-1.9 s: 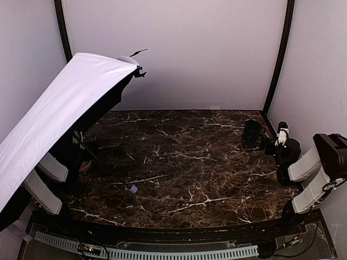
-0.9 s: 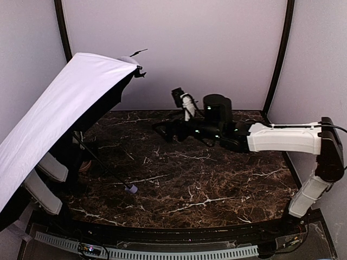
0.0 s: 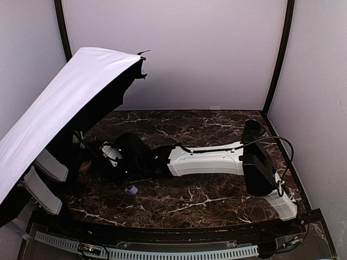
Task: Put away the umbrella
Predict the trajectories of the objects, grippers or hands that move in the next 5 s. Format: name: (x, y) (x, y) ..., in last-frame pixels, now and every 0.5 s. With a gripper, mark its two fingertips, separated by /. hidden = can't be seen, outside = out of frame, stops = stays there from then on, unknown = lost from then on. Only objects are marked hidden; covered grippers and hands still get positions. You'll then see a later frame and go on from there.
lavender and black folding umbrella: (64, 118) (116, 54) (153, 35) (130, 62) (117, 76) (115, 83) (126, 106) (163, 117) (179, 124) (181, 122) (174, 141)
left gripper: (94, 131)/(97, 144) (94, 130)/(97, 143) (97, 105)/(108, 111) (123, 99)/(130, 102) (133, 104)/(139, 106) (135, 113)/(140, 115) (141, 131)/(145, 133) (164, 152)/(166, 155) (176, 165)/(179, 168) stops
right gripper: (104, 171)/(106, 165) (115, 120)/(117, 115) (137, 102)/(140, 97) (138, 134)/(140, 129) (133, 148)/(135, 143) (130, 154)/(133, 144) (181, 122)/(184, 112) (187, 119)/(190, 110) (187, 119)/(190, 111) (186, 116)/(189, 109) (181, 116)/(183, 110)

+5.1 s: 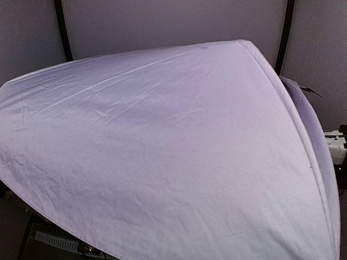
lavender and black folding umbrella: (173, 144) (168, 136) (161, 116) (161, 98) (162, 89) (162, 83) (160, 81) (157, 81) (157, 84) (160, 70) (160, 73)
left gripper: (176, 164)/(178, 167) (175, 163)/(177, 166) (175, 162)/(176, 165) (176, 162)/(177, 165) (176, 162)/(178, 166) (177, 162)/(178, 166) (176, 162)/(178, 166) (176, 161)/(177, 166) (173, 161)/(174, 166) (171, 160)/(172, 165) (170, 159)/(171, 164)
right gripper: (180, 116)/(182, 110) (177, 115)/(180, 108) (177, 112)/(179, 106) (179, 109)/(182, 103) (182, 107)/(185, 100) (185, 102)/(189, 95) (183, 104)/(186, 98) (178, 111)/(180, 106) (177, 109)/(179, 104) (177, 104)/(179, 99) (176, 98)/(178, 93)

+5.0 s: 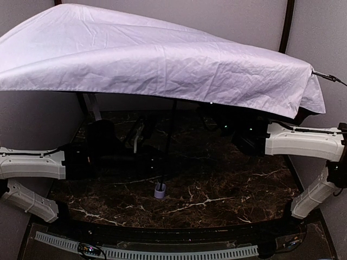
lavender and black folding umbrella: (160, 73) (153, 90) (144, 94) (140, 114) (153, 133) (168, 112) (168, 111) (167, 115) (164, 136) (158, 160) (162, 159)
left gripper: (170, 159)/(171, 164) (167, 156)/(168, 161) (164, 149)/(164, 153) (163, 149)/(164, 153) (163, 149)/(164, 154) (162, 152)/(163, 156) (162, 152)/(163, 156) (162, 153)/(163, 157) (162, 156)/(163, 160) (162, 166)/(163, 172) (162, 171)/(163, 178)
right gripper: (176, 97)/(178, 93) (169, 110)/(171, 105) (165, 121)/(167, 116) (164, 116)/(166, 111) (163, 115)/(165, 110) (162, 118)/(164, 113) (158, 118)/(161, 113) (158, 119)/(161, 114) (159, 124)/(161, 119) (163, 139)/(166, 135) (166, 143)/(168, 138)

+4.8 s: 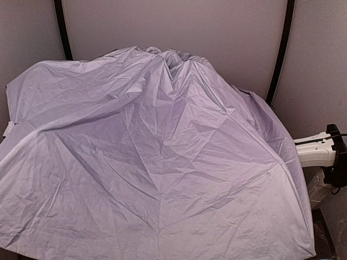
lavender and black folding umbrella: (156, 160) (173, 159) (187, 141) (193, 106) (200, 94) (204, 92) (202, 103) (196, 114) (166, 136) (156, 136) (177, 106)
left gripper: (162, 168)/(163, 174) (162, 176)/(163, 186) (146, 189)/(148, 202) (134, 190)/(138, 202) (84, 140)/(93, 147) (59, 107)/(76, 110) (84, 90)/(94, 93) (94, 83)/(99, 87) (87, 89)/(97, 93) (104, 96)/(115, 103) (109, 101)/(122, 108)
right gripper: (163, 142)/(165, 137) (173, 144)/(175, 139) (184, 133)/(186, 128) (195, 100)/(197, 95) (201, 89)/(203, 84) (204, 89)/(207, 84) (202, 98)/(204, 93) (197, 107)/(199, 102) (172, 140)/(174, 136) (175, 141)/(177, 136) (198, 115)/(200, 111)

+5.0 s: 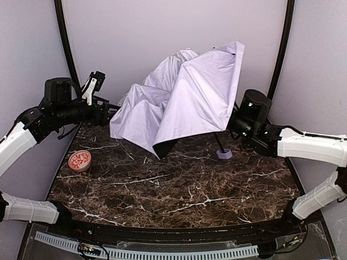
lavender and black folding umbrella: (179, 103) (200, 95) (209, 104) (206, 116) (198, 120) (189, 130) (172, 96) (173, 118) (162, 175) (162, 177) (162, 178)
left gripper: (109, 101)/(123, 108) (105, 105)/(116, 115) (113, 120)/(120, 134) (126, 136)/(130, 152) (131, 136)/(136, 153) (129, 133)/(136, 150) (125, 131)/(134, 147) (120, 129)/(130, 145) (123, 141)/(132, 157) (124, 141)/(136, 156) (133, 154)/(137, 160)
right gripper: (201, 113)/(203, 108) (222, 96)/(224, 92) (224, 93)/(226, 89) (215, 100)/(217, 95) (207, 106)/(209, 101) (199, 113)/(200, 109) (186, 83)/(188, 79) (175, 108)/(176, 104) (164, 170)/(163, 163) (177, 167)/(175, 145) (221, 160)/(221, 149)

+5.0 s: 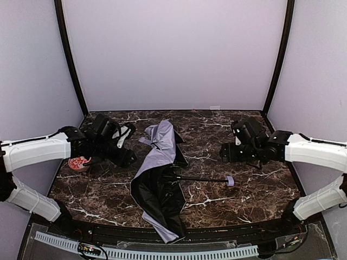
lavender and black folding umbrella: (162, 178) (164, 178) (166, 179) (164, 181) (158, 186) (157, 186) (155, 182) (151, 180) (150, 180) (152, 179) (152, 175)
left gripper: (132, 153)/(136, 159) (147, 167)/(145, 175) (155, 175)/(151, 184) (158, 177)/(153, 187) (159, 179)/(153, 188) (160, 178)/(153, 188) (156, 171)/(149, 180) (153, 167)/(145, 177) (153, 169)/(145, 179) (150, 167)/(142, 175) (145, 170)/(148, 178)
right gripper: (221, 159)/(221, 147) (225, 176)/(225, 168) (216, 180)/(216, 174) (202, 181)/(201, 175) (189, 184)/(189, 178) (185, 185)/(185, 179) (185, 179)/(184, 172) (169, 170)/(167, 165) (161, 175)/(158, 171) (173, 169)/(171, 166) (173, 158)/(172, 155)

